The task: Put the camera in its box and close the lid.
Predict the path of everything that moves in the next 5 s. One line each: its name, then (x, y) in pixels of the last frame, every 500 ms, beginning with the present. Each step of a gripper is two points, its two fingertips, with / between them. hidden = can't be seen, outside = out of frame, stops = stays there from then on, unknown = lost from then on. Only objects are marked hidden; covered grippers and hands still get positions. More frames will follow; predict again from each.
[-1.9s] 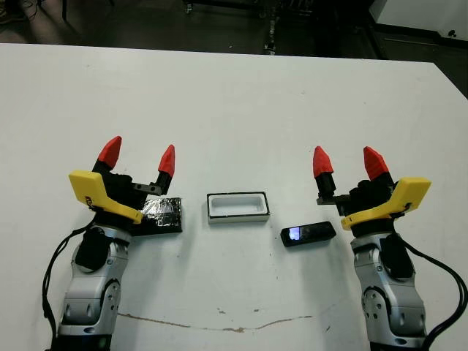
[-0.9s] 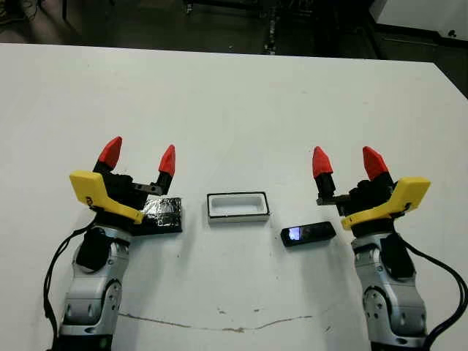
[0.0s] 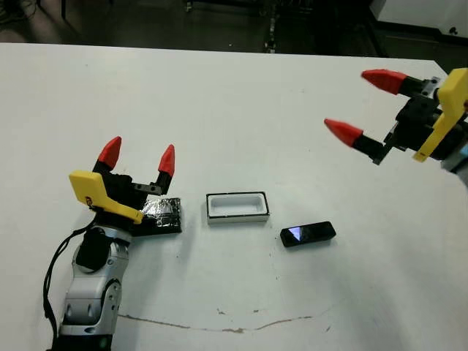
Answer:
small black camera: (308, 234) (308, 234) (308, 234) (308, 234) (308, 234) (307, 233) (309, 227) (298, 194) (262, 158) (239, 173) (238, 189)
right gripper: (325, 120)/(361, 74) (313, 167)/(321, 110) (314, 213)/(301, 160) (311, 236)/(291, 188) (306, 246)/(286, 202) (302, 244)/(289, 216) (302, 238)/(293, 221) (289, 203)/(285, 186) (253, 164)/(254, 145) (229, 180)/(230, 162) (229, 196)/(230, 178)

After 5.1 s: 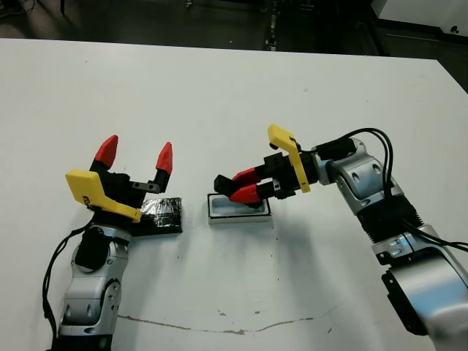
small black camera: (238, 192) (240, 197) (241, 199) (240, 201) (240, 203) stops
left gripper: (116, 135)/(170, 143) (116, 135)/(170, 142) (116, 135)/(170, 142) (117, 135)/(170, 142) (117, 135)/(170, 142) (117, 135)/(170, 142) (117, 136)/(170, 143) (117, 136)/(170, 143) (110, 129)/(166, 139) (91, 104)/(146, 132) (126, 121)/(143, 166)
right gripper: (229, 199)/(230, 181) (230, 205)/(232, 189) (232, 208)/(233, 190) (232, 211)/(231, 193) (233, 213)/(231, 194) (236, 212)/(234, 188) (241, 217)/(238, 178) (250, 192)/(249, 150) (260, 149)/(274, 115) (315, 146)/(331, 137) (338, 156)/(346, 152)

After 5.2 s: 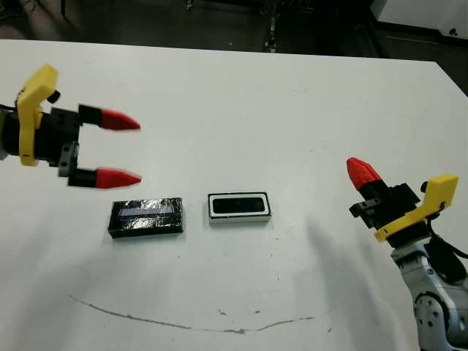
glossy black box lid: (146, 217) (146, 217) (146, 217) (146, 217) (146, 217) (146, 217) (146, 217) (146, 217) (146, 217) (147, 216) (151, 205)
left gripper: (140, 127)/(142, 179) (156, 159)/(144, 208) (159, 181)/(146, 232) (160, 182)/(150, 233) (159, 183)/(152, 234) (156, 184)/(150, 234) (154, 188)/(149, 234) (151, 191)/(148, 235) (148, 194)/(148, 235) (146, 199)/(150, 231) (144, 192)/(154, 220)

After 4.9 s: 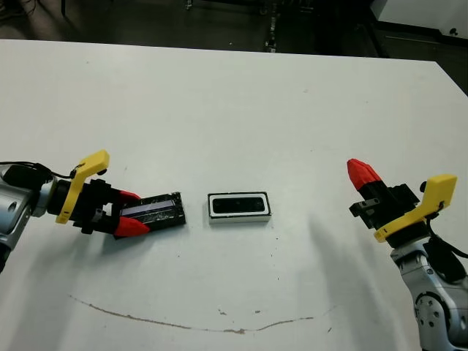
glossy black box lid: (148, 215) (162, 166) (180, 170) (198, 186) (207, 194) (212, 200) (216, 200) (222, 199) (224, 199) (230, 200) (236, 201)
left gripper: (143, 200)/(150, 230) (149, 156)/(169, 181) (170, 160)/(187, 186) (189, 174)/(201, 201) (198, 181)/(207, 210) (203, 186)/(212, 216) (207, 186)/(217, 217) (212, 187)/(224, 216) (213, 187)/(225, 216) (220, 187)/(232, 216) (229, 188)/(241, 217)

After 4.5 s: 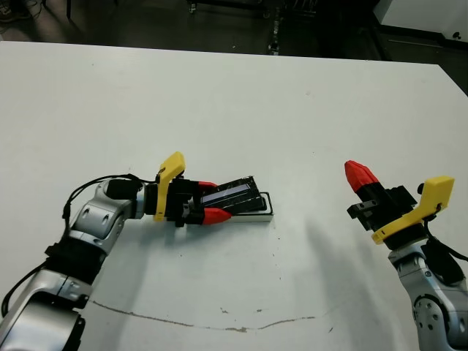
glossy black box lid: (230, 200) (236, 201) (243, 202) (243, 203) (244, 205) (244, 205) (241, 205) stops
left gripper: (220, 187)/(232, 216) (229, 188)/(241, 217) (238, 188)/(250, 219) (243, 187)/(252, 221) (248, 186)/(254, 223) (247, 181)/(254, 224) (246, 186)/(249, 229) (212, 156)/(226, 193) (178, 127)/(204, 157) (192, 115)/(219, 136) (256, 151)/(268, 160)

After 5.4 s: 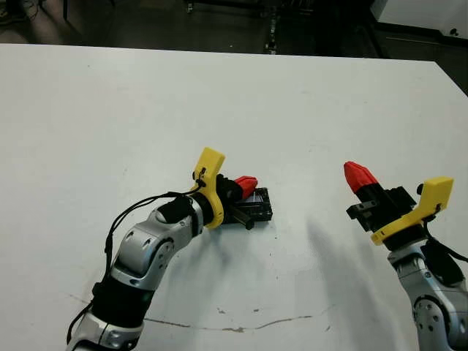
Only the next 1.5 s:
left gripper: (255, 178)/(257, 182) (252, 182)/(254, 185) (242, 173)/(244, 177) (208, 136)/(212, 138)

